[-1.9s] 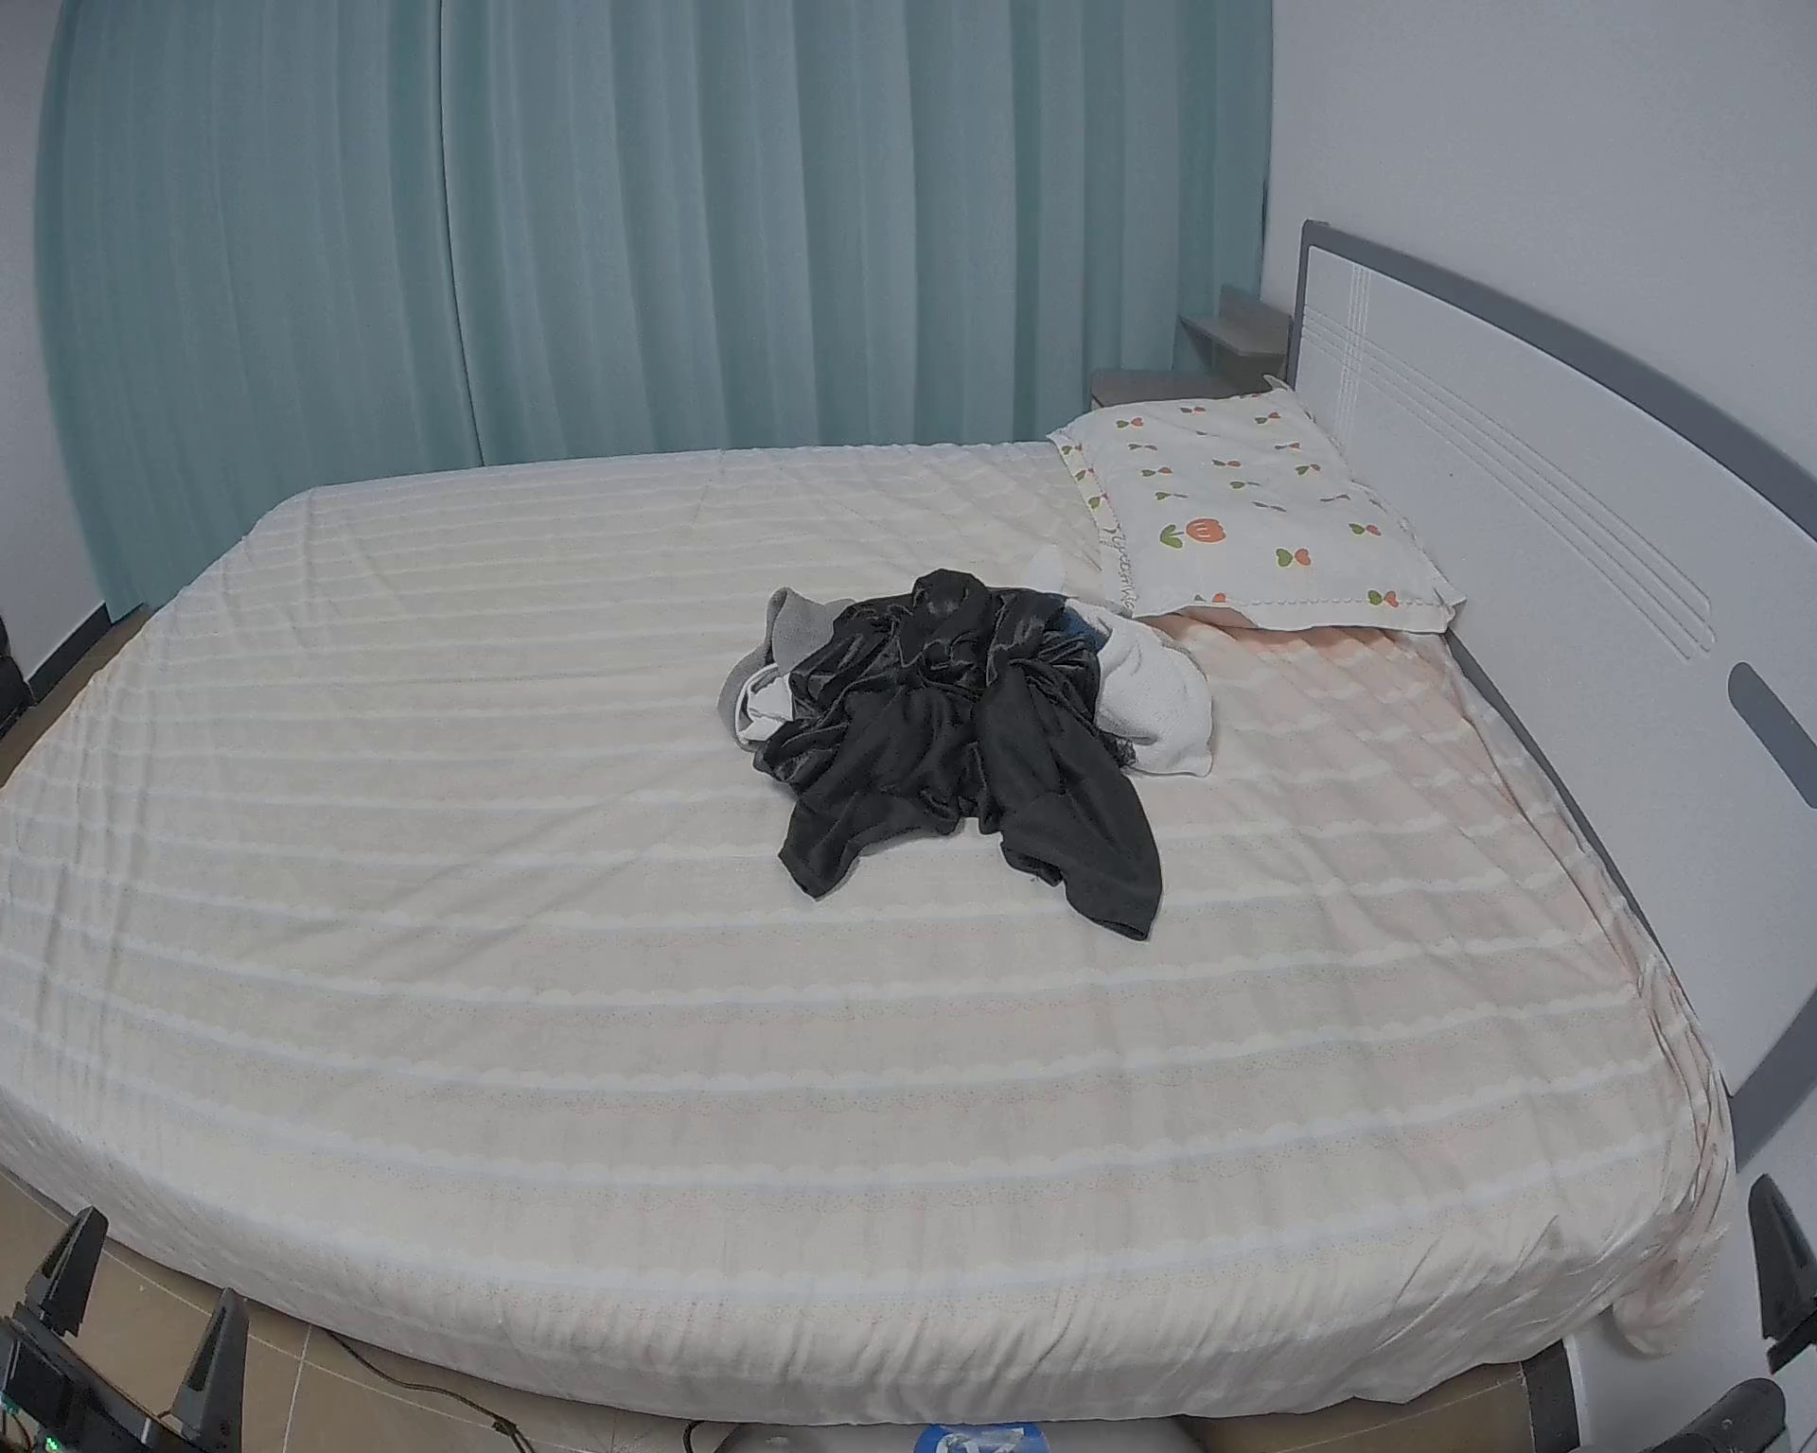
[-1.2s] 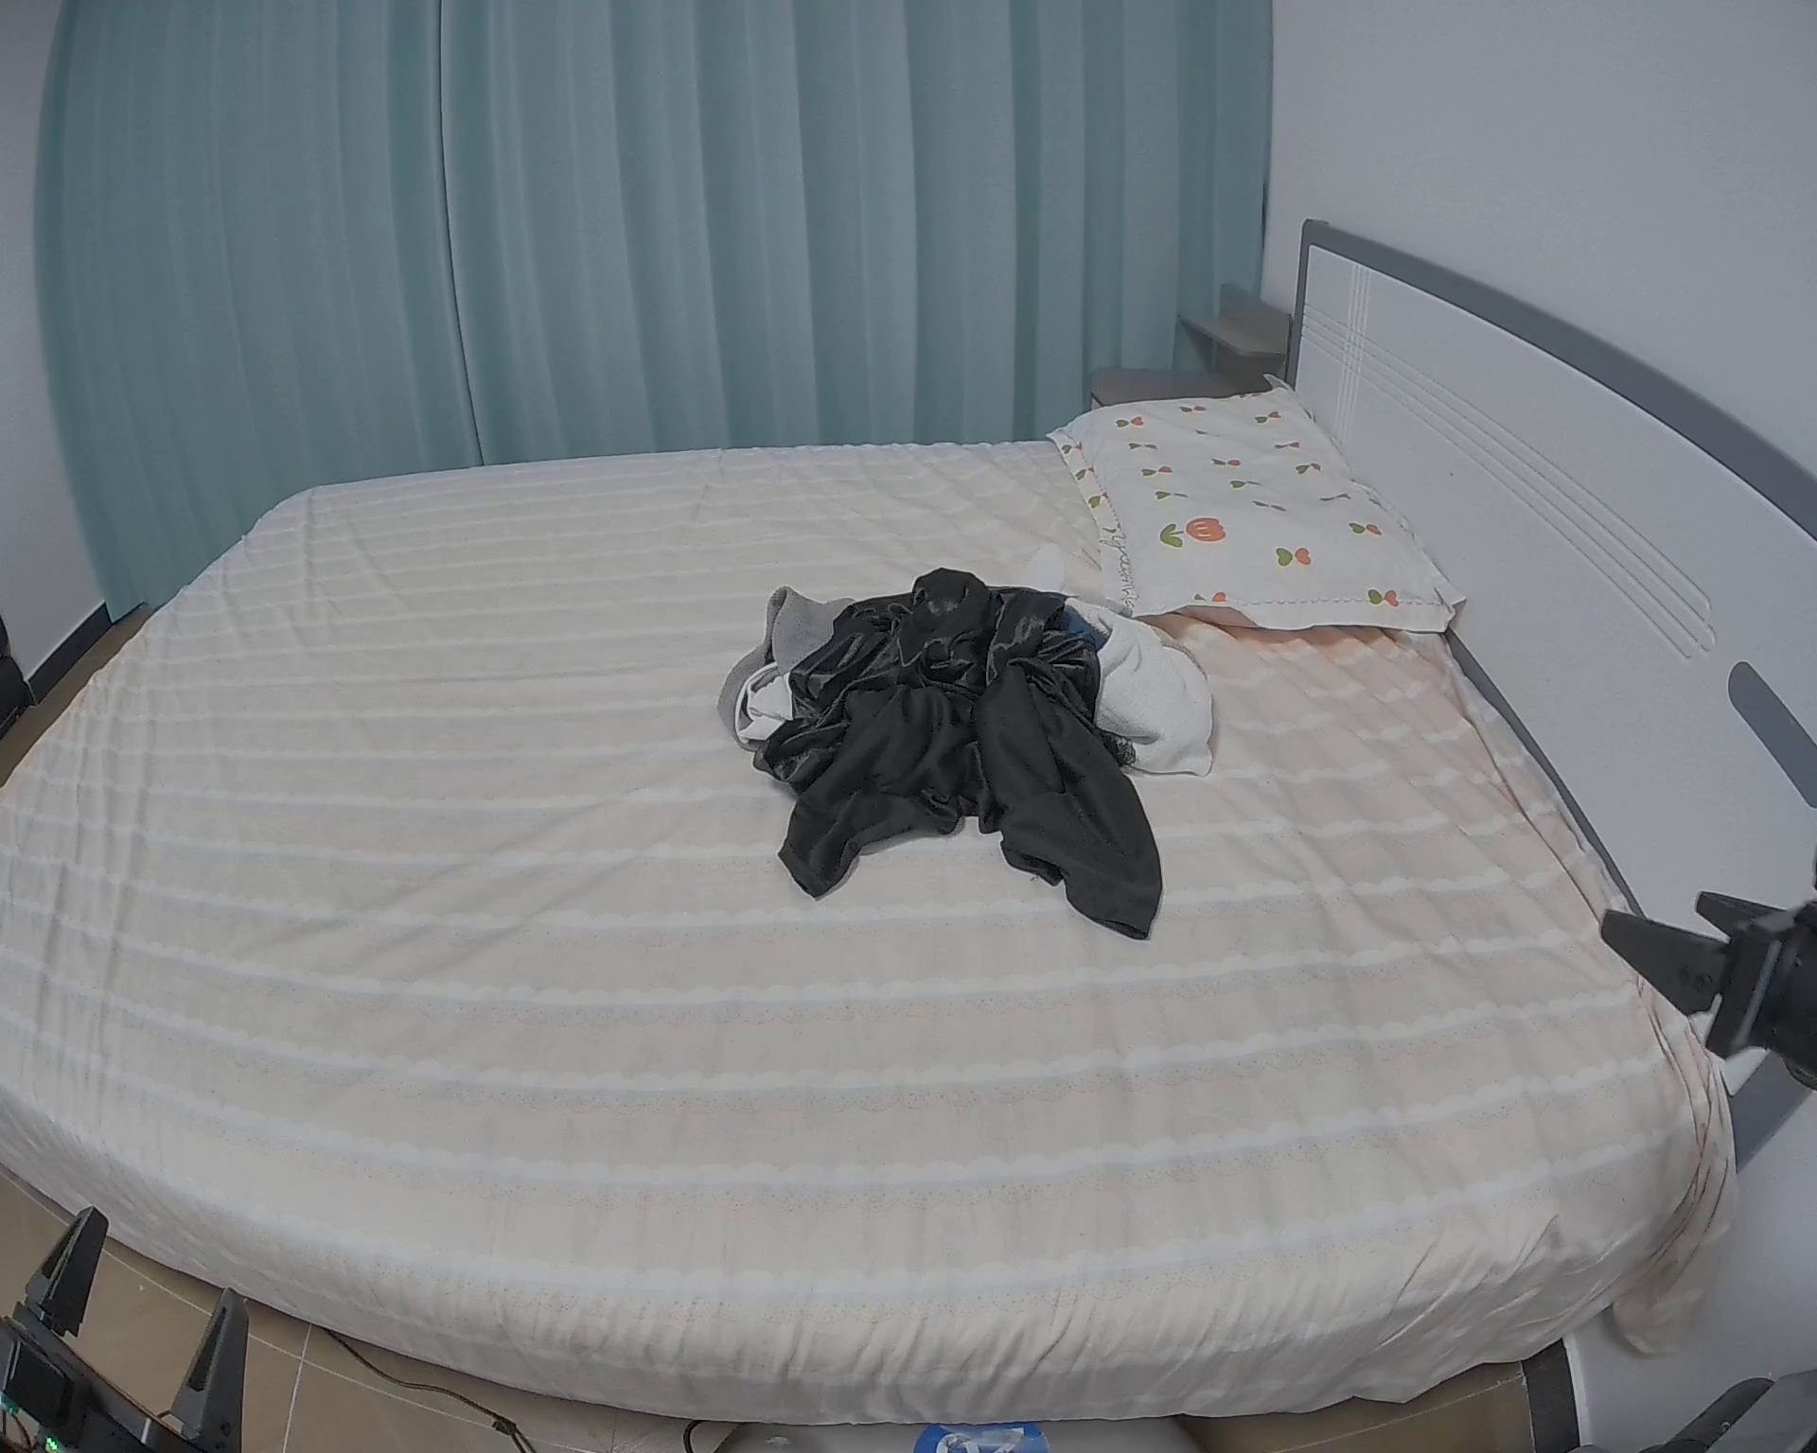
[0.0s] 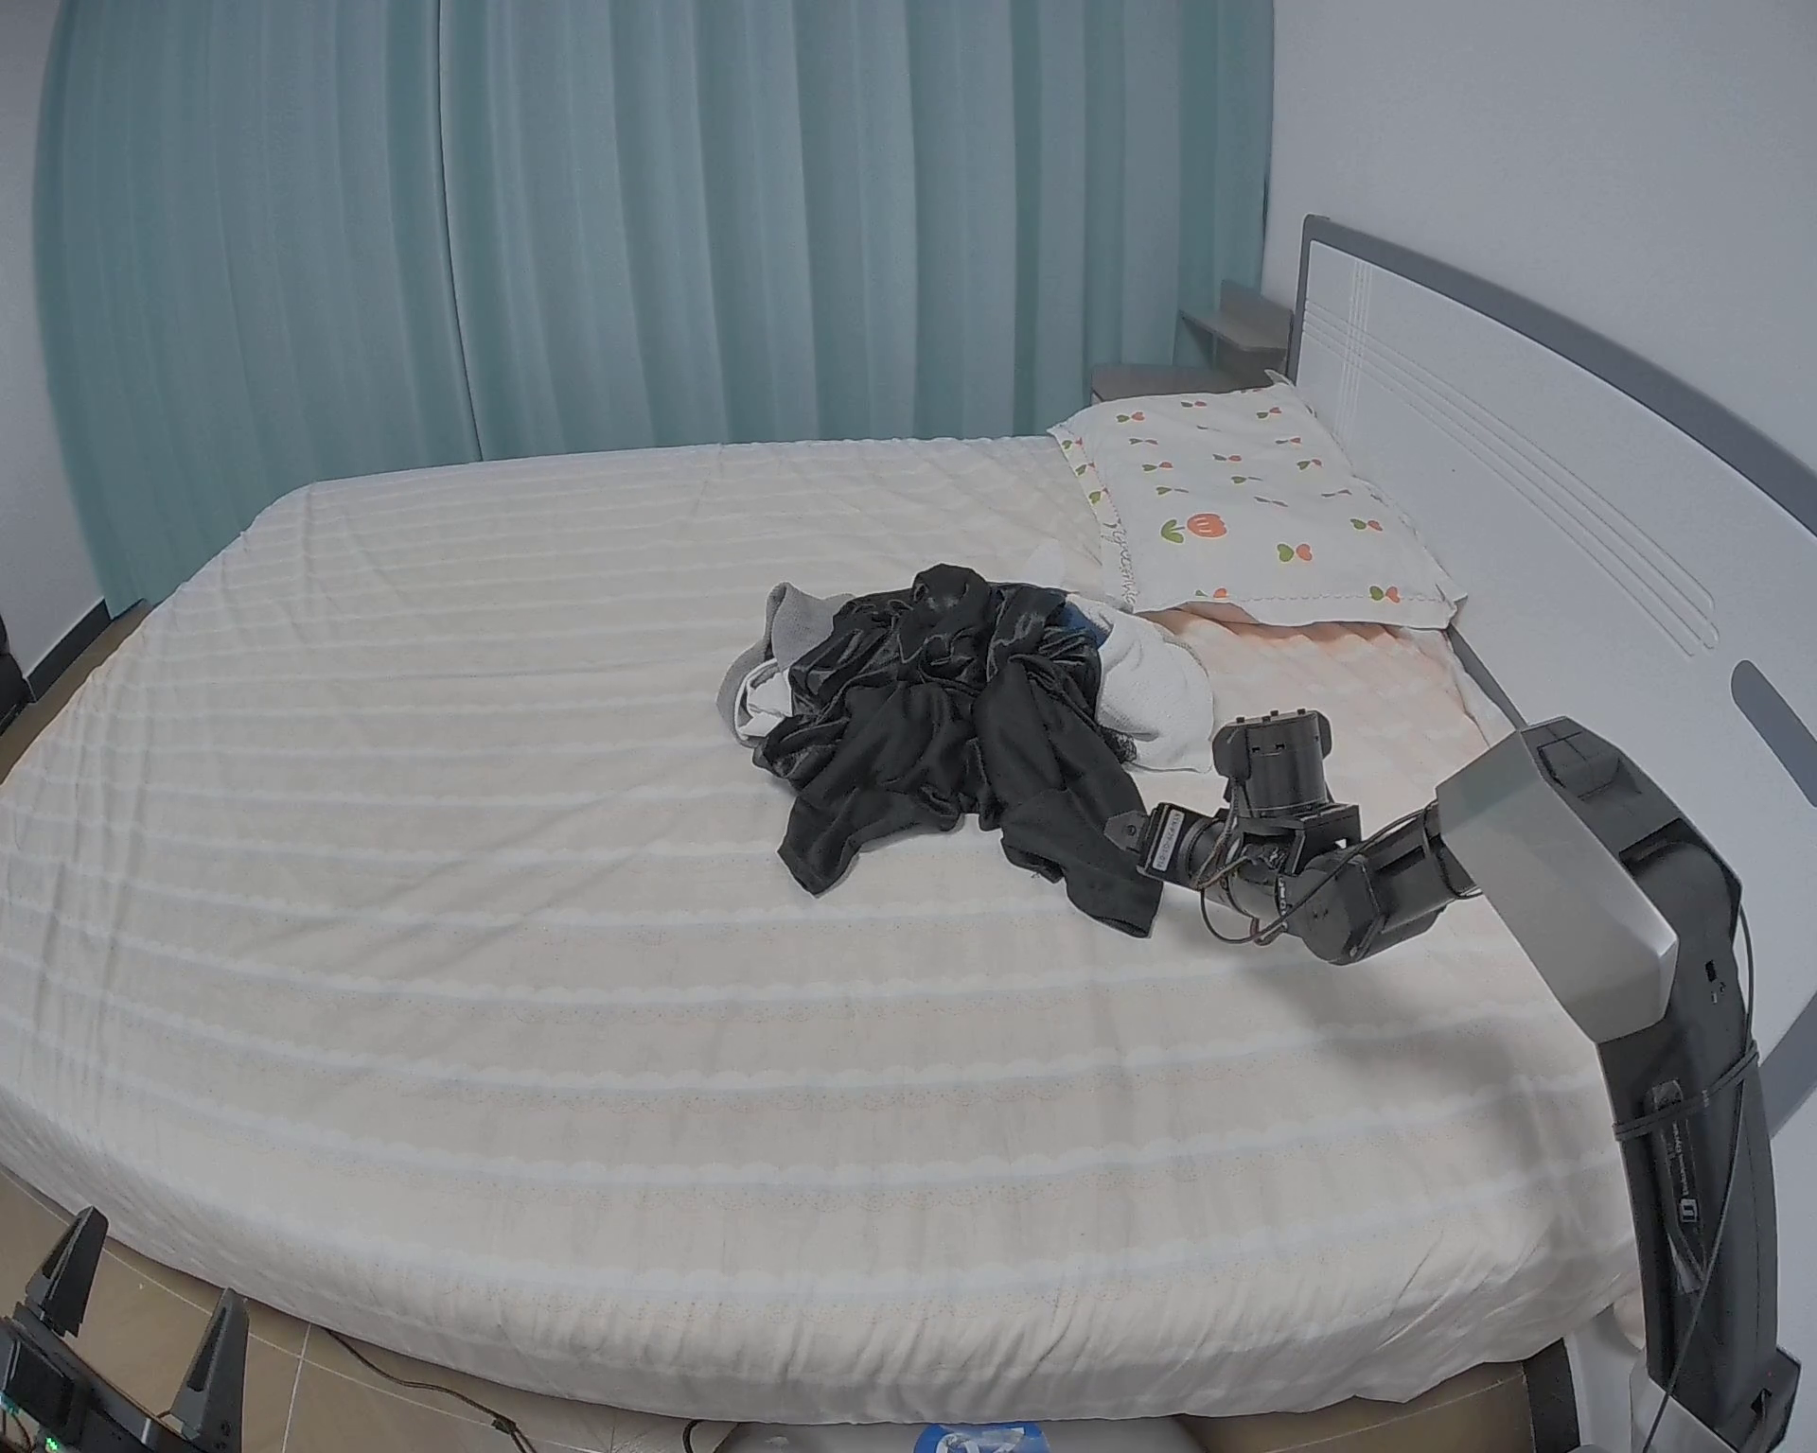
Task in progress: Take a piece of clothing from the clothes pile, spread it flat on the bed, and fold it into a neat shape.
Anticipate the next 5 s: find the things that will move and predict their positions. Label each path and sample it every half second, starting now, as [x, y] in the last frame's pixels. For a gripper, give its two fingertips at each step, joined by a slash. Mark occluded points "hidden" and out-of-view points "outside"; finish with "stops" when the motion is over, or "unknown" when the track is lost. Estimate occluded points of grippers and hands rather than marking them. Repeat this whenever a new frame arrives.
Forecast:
black T-shirt: [977, 778] [977, 778] [976, 778] [975, 780] [974, 782] [972, 785] [972, 796] [989, 826] [1027, 863] [1065, 900] [1050, 908]
robot's left gripper: [100, 1212]/[230, 1292] [100, 1212]/[230, 1292] [100, 1212]/[230, 1292] [100, 1212]/[230, 1292] [100, 1213]/[231, 1292] [100, 1212]/[230, 1292] [100, 1212]/[230, 1292] [98, 1209]/[234, 1295] [31, 1083]/[160, 1209] [274, 966]/[409, 1088] [594, 942]/[747, 991]
robot's right gripper: [1117, 819]/[1216, 854] [1089, 824]/[1179, 856] [1113, 858]/[1118, 860] [1129, 905]/[1141, 910] [1065, 867]/[1162, 907] [1104, 902]/[1110, 905] [1119, 901]/[1125, 903] [1183, 827]/[1187, 830] [1284, 762]/[1286, 764] [1282, 752]/[1284, 754] [1241, 778]/[1243, 780]

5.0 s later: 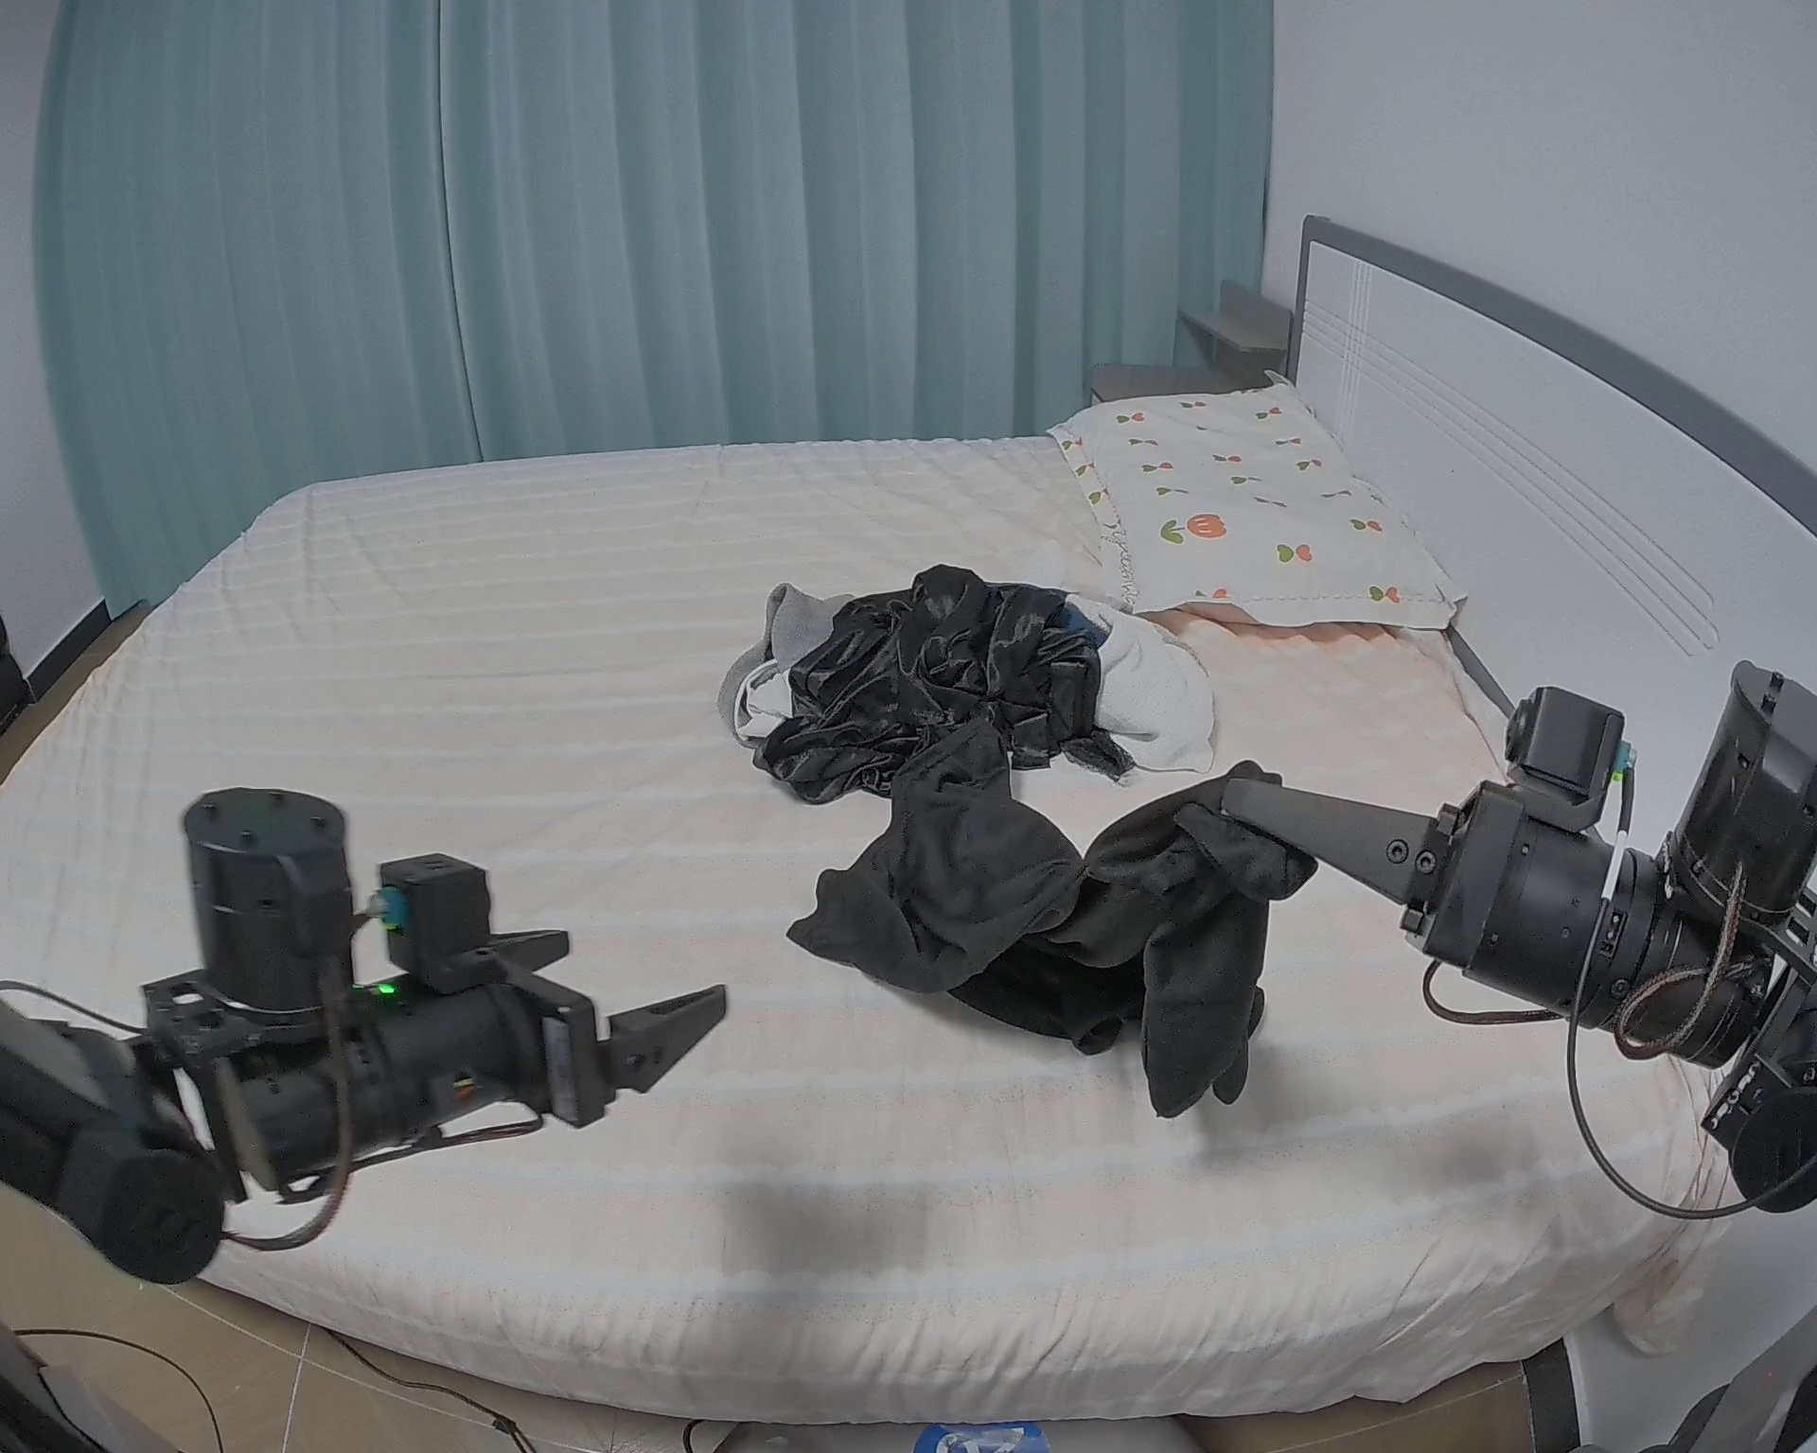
black T-shirt: [1050, 908] [1055, 906] [1059, 911] [1063, 921] [1067, 932] [1045, 941] [1016, 949] [988, 958] [1000, 952] [1022, 942] [1034, 940]
robot's left gripper: [594, 942]/[747, 991] [829, 954]/[975, 976] [867, 919]/[1004, 925] [821, 893]/[934, 871] [851, 885]/[859, 881] [783, 850]/[791, 843] [757, 938]/[765, 931] [750, 982]/[757, 974] [721, 949]/[727, 941] [701, 906]/[707, 897] [691, 891]/[697, 882]
robot's right gripper: [1241, 778]/[1243, 780] [1218, 741]/[1220, 744] [1219, 731]/[1221, 733] [1319, 645]/[1320, 648] [1250, 700]/[1253, 703] [1210, 558]/[1214, 562] [1197, 759]/[1201, 763] [1208, 797]/[1211, 801] [1218, 776]/[1221, 780] [1217, 752]/[1222, 756] [1218, 741]/[1223, 744]

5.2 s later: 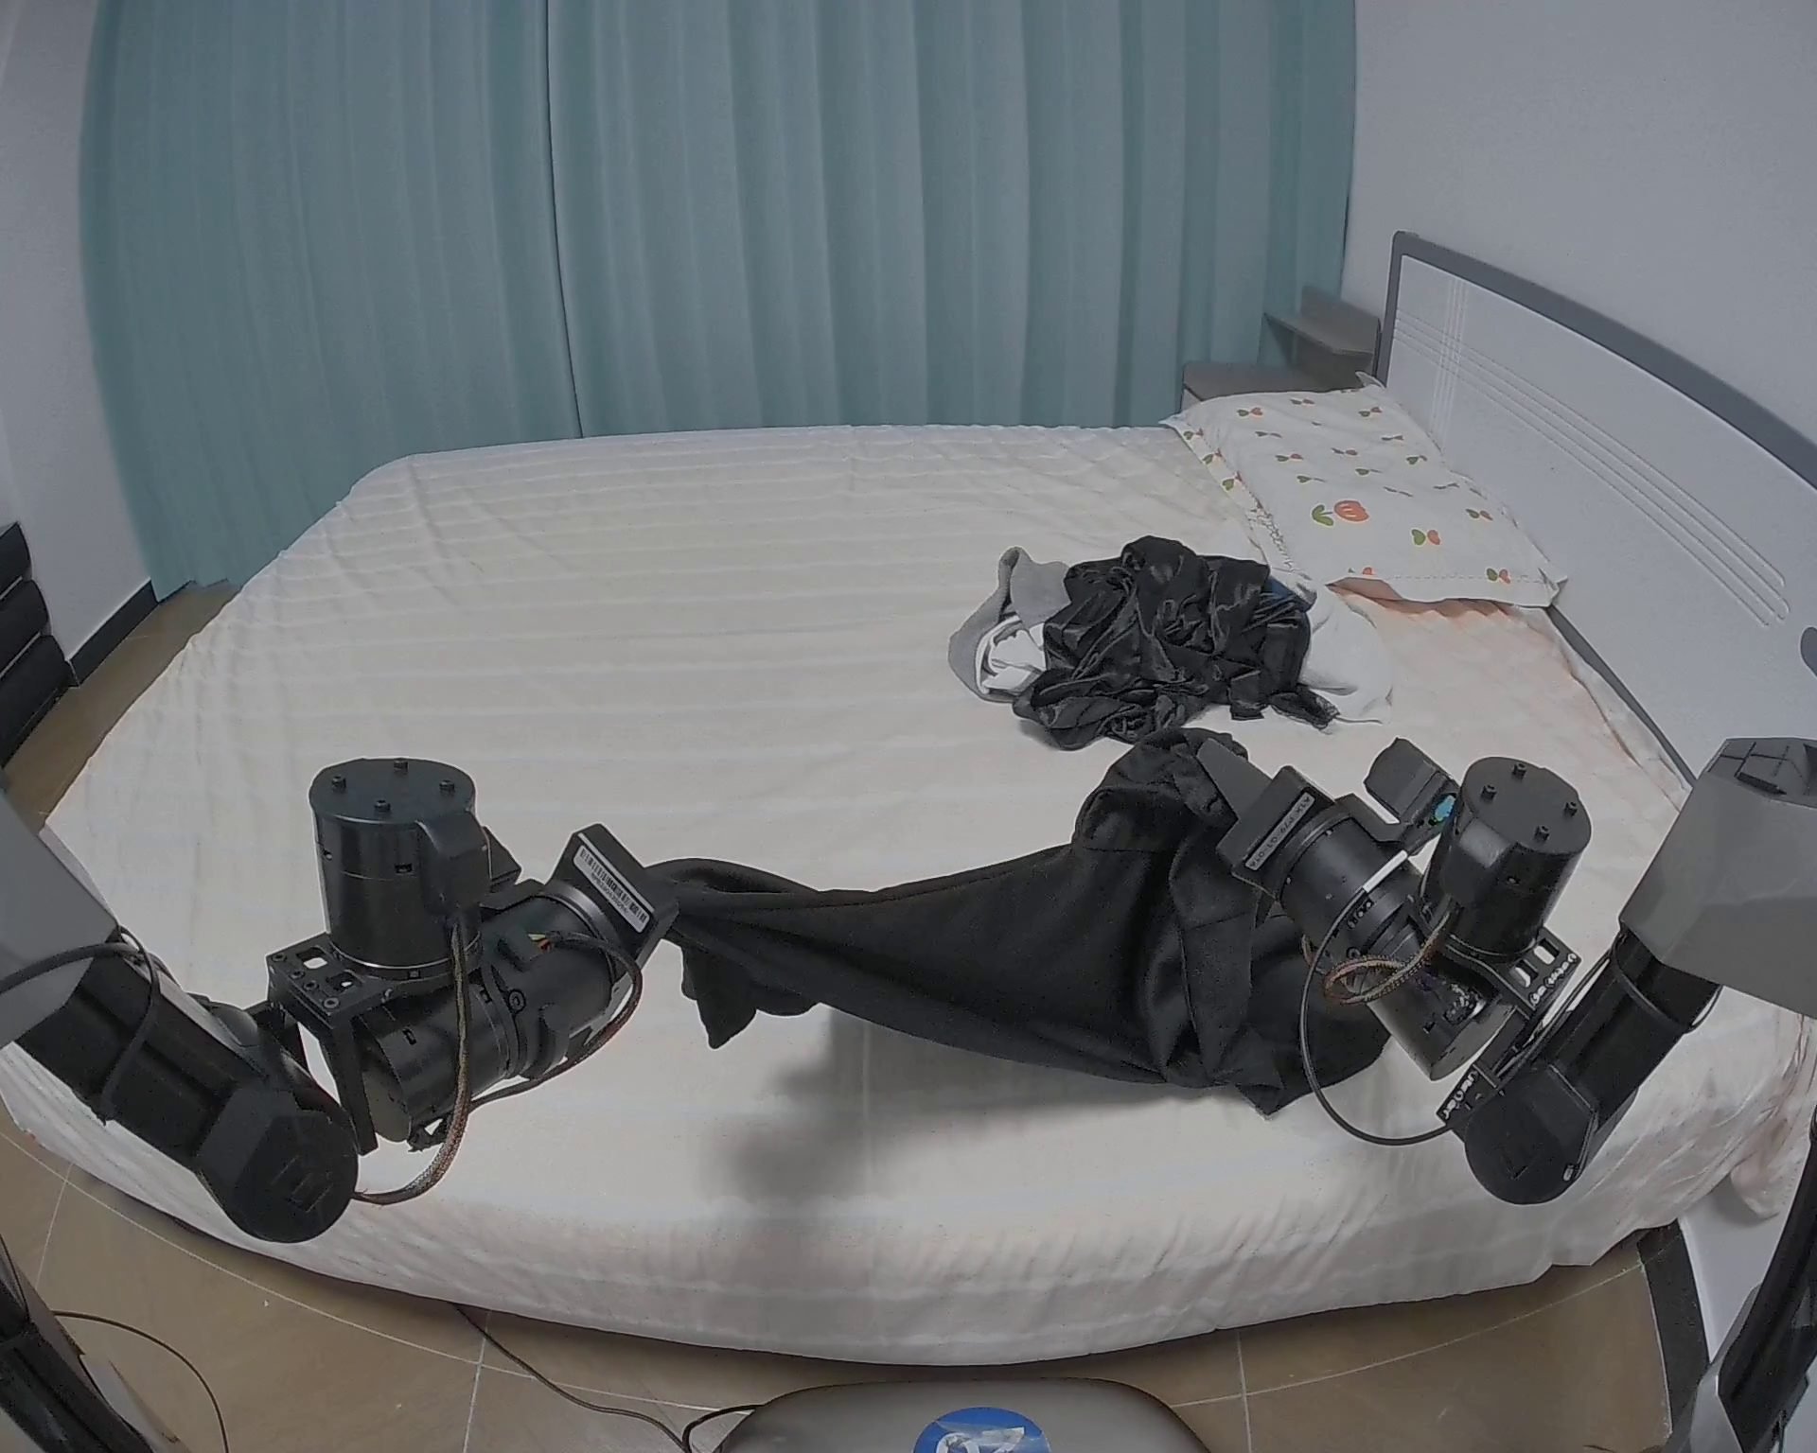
black T-shirt: [1039, 939] [1045, 939] [1043, 940] [1052, 956] [1073, 925] [1102, 797] [1089, 715] [1066, 760] [1036, 838] [1015, 911] [987, 1005]
robot's left gripper: [688, 887]/[694, 879] [686, 890]/[692, 882] [682, 889]/[688, 880] [701, 914]/[708, 906] [731, 993]/[738, 986] [675, 785]/[682, 774] [639, 557]/[645, 545] [719, 661]/[724, 651] [758, 696]/[762, 687] [775, 713]/[780, 705] [726, 781]/[785, 674]
robot's right gripper: [1219, 738]/[1224, 742] [1226, 723]/[1230, 726] [1223, 723]/[1228, 727] [1225, 712]/[1229, 716] [1327, 770]/[1331, 774] [1553, 443]/[1555, 451] [1568, 123]/[1570, 132] [1424, 264]/[1428, 270] [1347, 364]/[1351, 369] [1309, 479]/[1315, 483] [1242, 610]/[1330, 658]

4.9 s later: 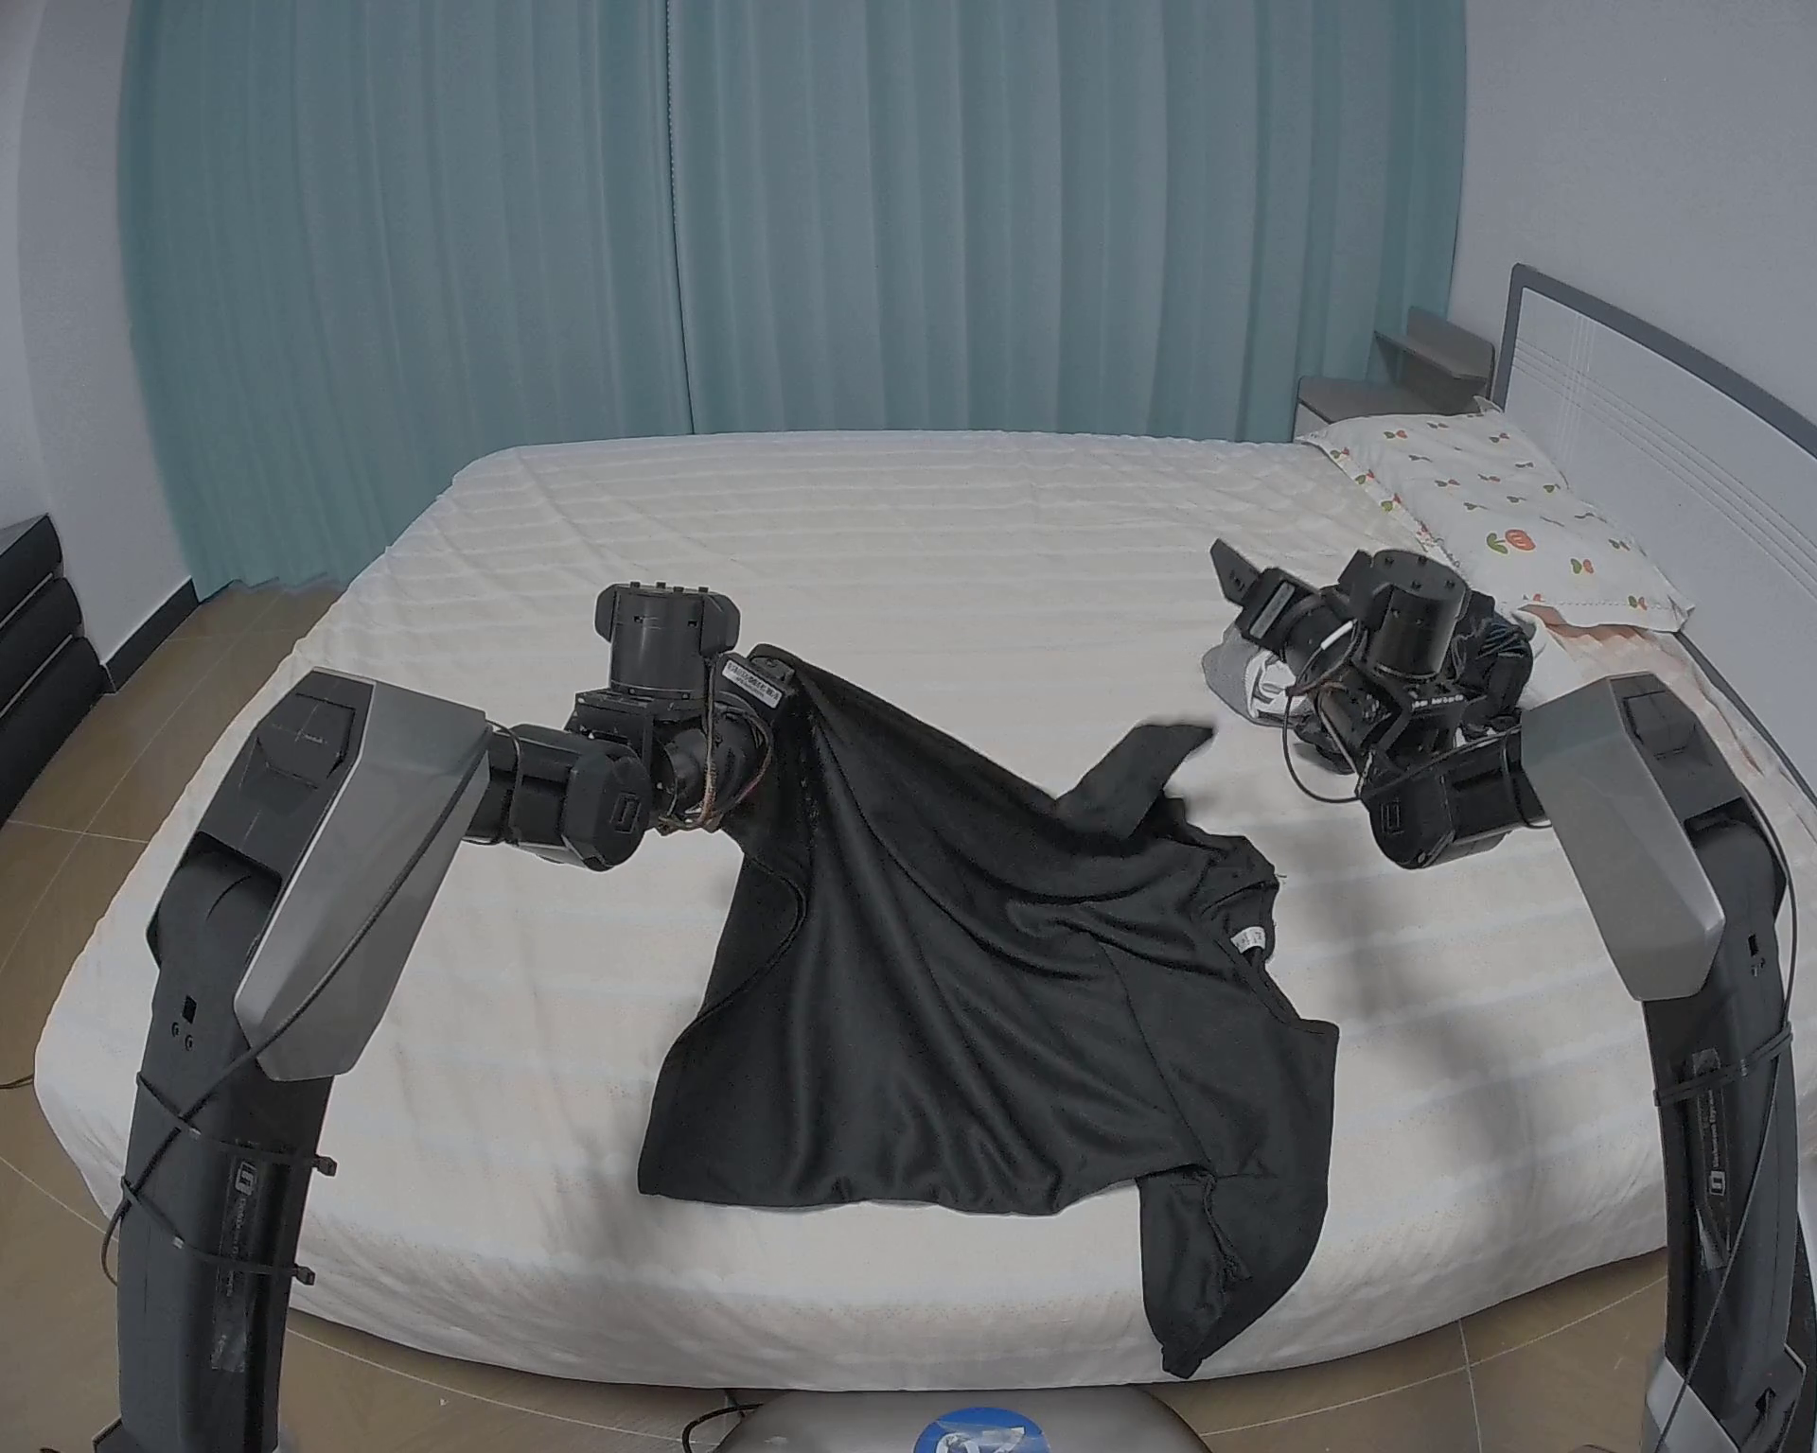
robot's left gripper: [731, 777]/[790, 670] [702, 816]/[774, 721] [626, 834]/[720, 761] [593, 844]/[688, 779] [562, 963]/[668, 909] [570, 919]/[656, 829] [566, 998]/[649, 911] [583, 1066]/[671, 977] [590, 1134]/[685, 1059] [617, 1132]/[718, 1062] [661, 1122]/[667, 1118]
robot's right gripper: [1237, 576]/[1326, 626] [1254, 714]/[1343, 758] [1255, 848]/[1343, 884] [1260, 947]/[1348, 976] [1268, 993]/[1354, 1019] [1270, 1028]/[1352, 1059] [1287, 1060]/[1323, 1079] [1376, 1050]/[1380, 1053] [1353, 1019]/[1418, 1075] [1325, 1053]/[1394, 1105] [1302, 1082]/[1374, 1130]

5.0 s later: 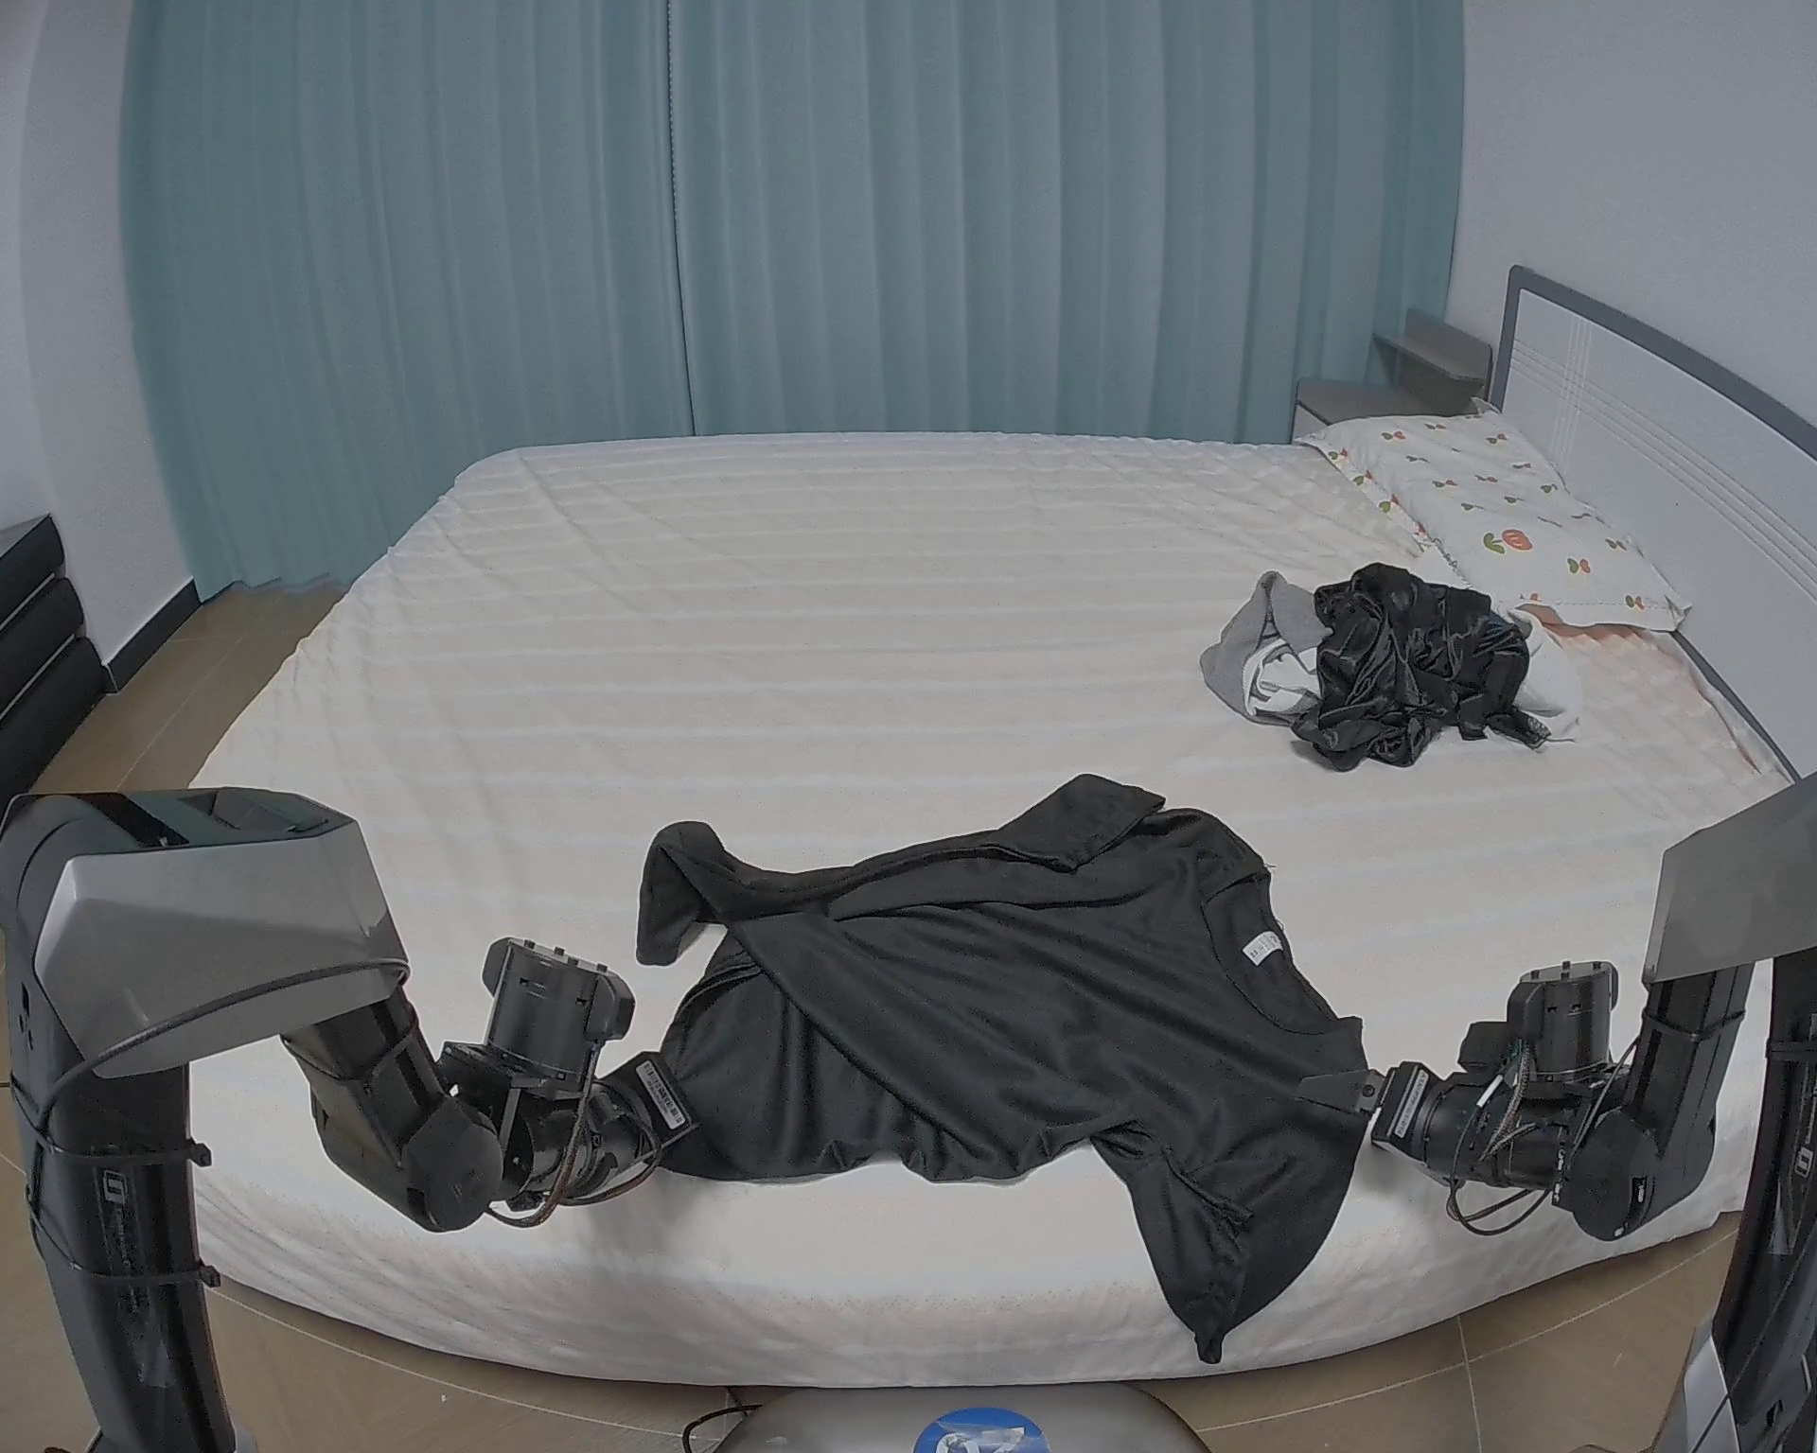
black T-shirt: [1008, 1025] [1005, 1027] [1005, 1033] [991, 1050] [982, 1064] [974, 1081] [974, 1081] [972, 1110] [969, 1130] [960, 1120] [951, 1110]
robot's left gripper: [661, 1122]/[667, 1118] [596, 1151]/[602, 1147] [537, 1209]/[545, 1208] [484, 1232]/[491, 1231] [469, 1255]/[477, 1255] [425, 1204]/[547, 1181] [496, 1112]/[594, 1035] [559, 1030]/[648, 945] [582, 1037]/[661, 969] [600, 895]/[605, 890] [593, 835]/[597, 831]
robot's right gripper: [1302, 1082]/[1374, 1130] [1356, 1080]/[1360, 1083] [1432, 981]/[1435, 985] [1449, 1020]/[1454, 1023] [1449, 1061]/[1453, 1063] [1399, 1050]/[1475, 1087] [1396, 1038]/[1471, 1078] [1388, 1046]/[1464, 1084] [1388, 1047]/[1464, 1086] [1388, 1047]/[1464, 1085] [1388, 1021]/[1462, 1063]

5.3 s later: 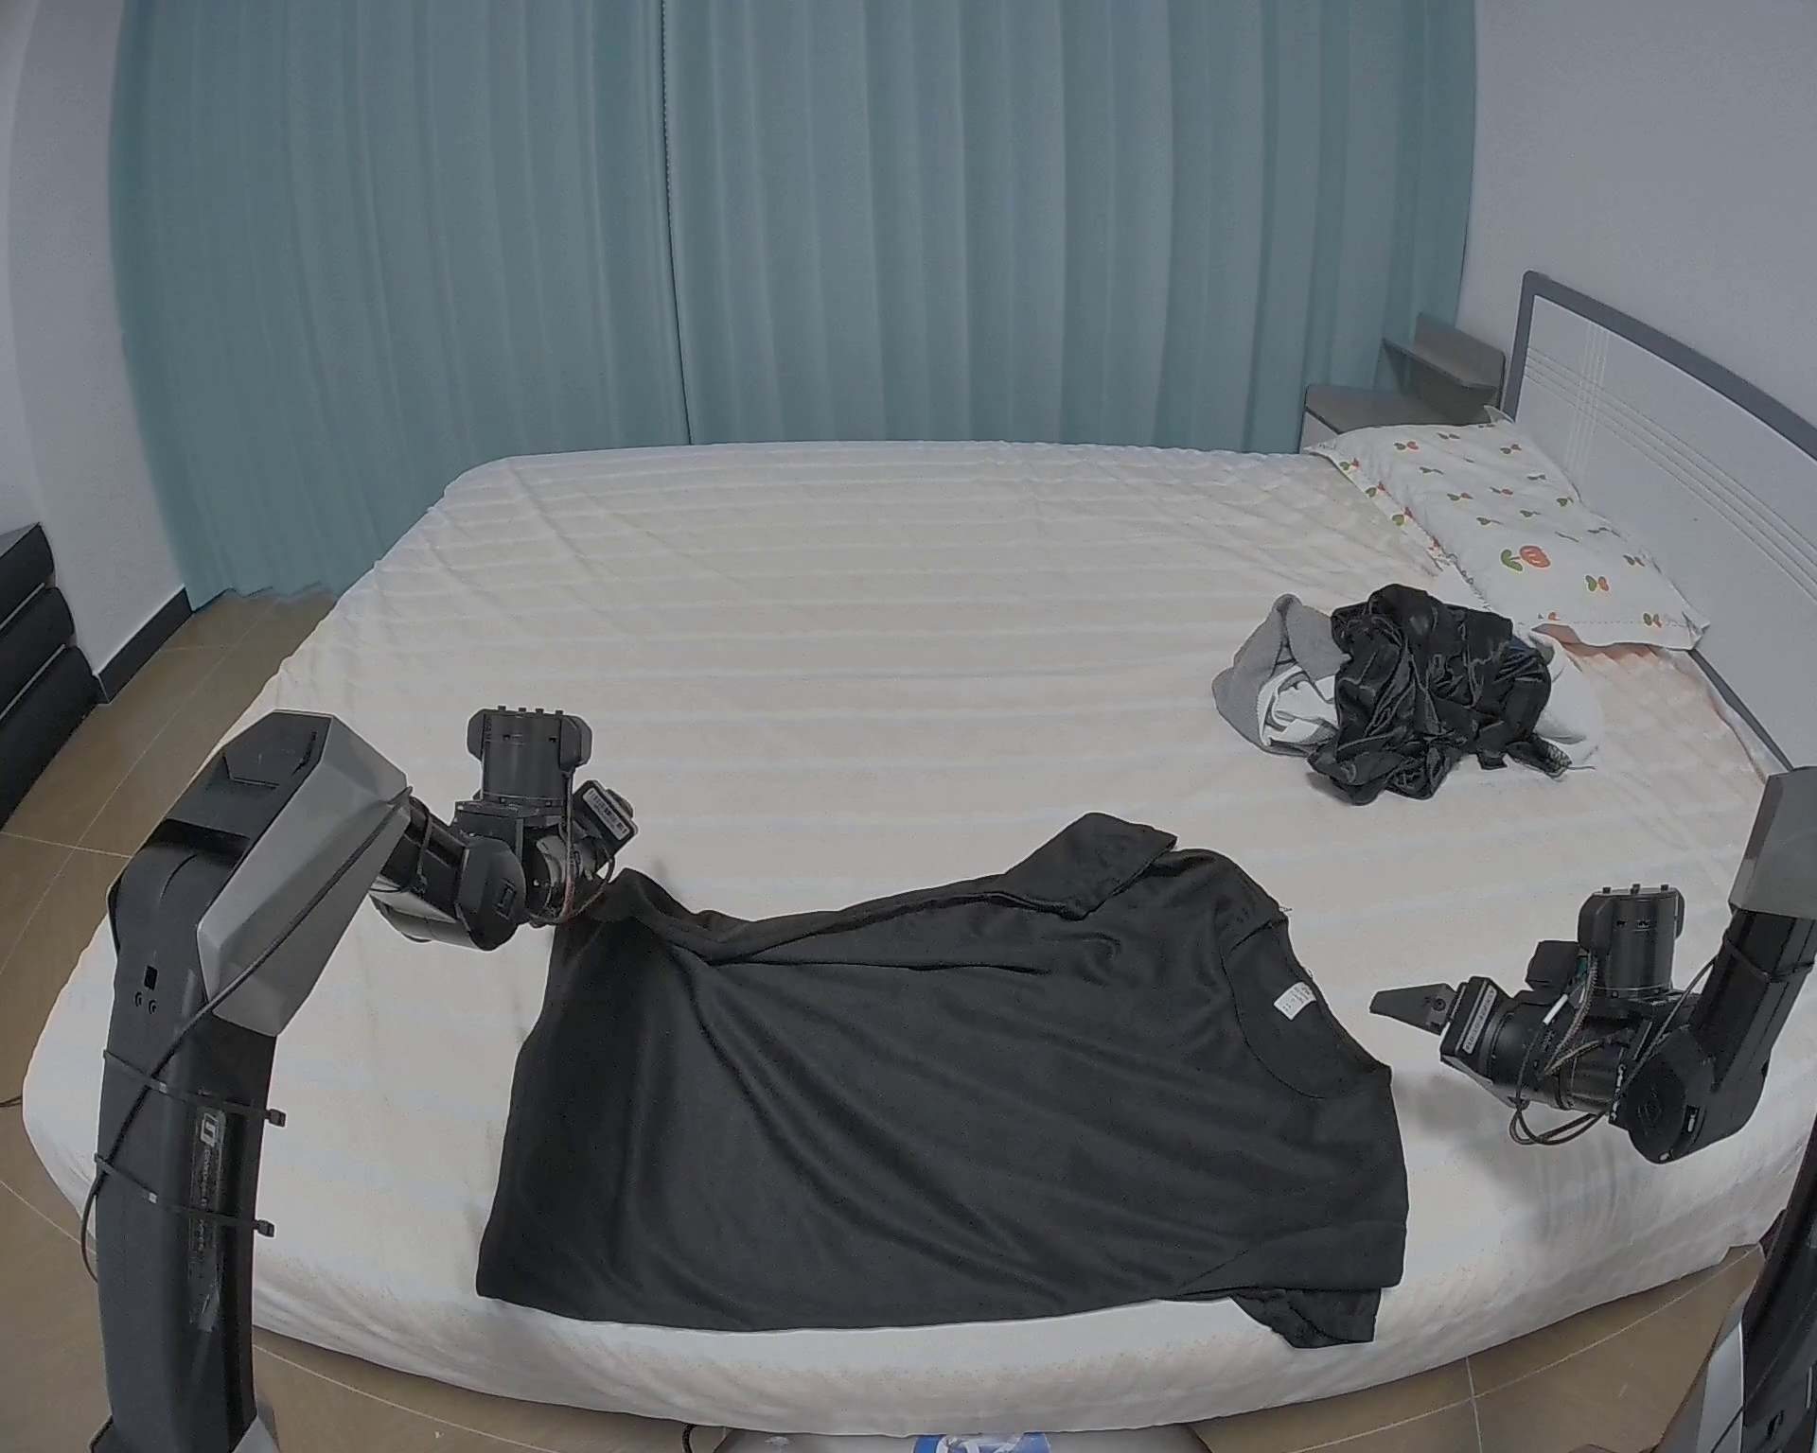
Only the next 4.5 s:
black T-shirt: [945, 1104] [945, 1104] [945, 1104] [945, 1104] [951, 1097] [956, 1092] [960, 1090] [959, 1069] [958, 1048] [957, 1027]
robot's left gripper: [554, 877]/[625, 806] [530, 954]/[605, 870] [519, 1039]/[588, 945] [512, 1067]/[579, 971] [505, 1090]/[578, 999] [506, 1095]/[579, 1005] [507, 1095]/[581, 1005] [501, 1081]/[575, 988] [502, 1134]/[583, 1044] [492, 1185]/[580, 1104]
robot's right gripper: [1375, 990]/[1442, 1044] [1309, 891]/[1380, 948] [1231, 838]/[1304, 889] [1228, 856]/[1258, 877] [1302, 831]/[1305, 834] [1350, 815]/[1353, 819] [1324, 813]/[1378, 877] [1340, 926]/[1403, 996] [1359, 1050]/[1431, 1118] [1355, 1095]/[1431, 1156]

